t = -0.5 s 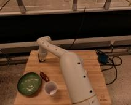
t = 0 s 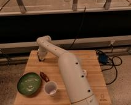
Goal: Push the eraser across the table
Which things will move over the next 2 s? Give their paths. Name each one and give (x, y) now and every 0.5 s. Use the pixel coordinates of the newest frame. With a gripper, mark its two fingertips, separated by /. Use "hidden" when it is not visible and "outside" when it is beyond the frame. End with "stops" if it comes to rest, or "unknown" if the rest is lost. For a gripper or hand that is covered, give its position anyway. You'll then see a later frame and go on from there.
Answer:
black eraser: (41, 57) (40, 55) (40, 54) (40, 53) (40, 53)
robot's right gripper: (42, 61)/(41, 60) (42, 60)/(41, 60) (41, 58)/(40, 58) (41, 58)/(40, 57) (41, 57)/(40, 56)

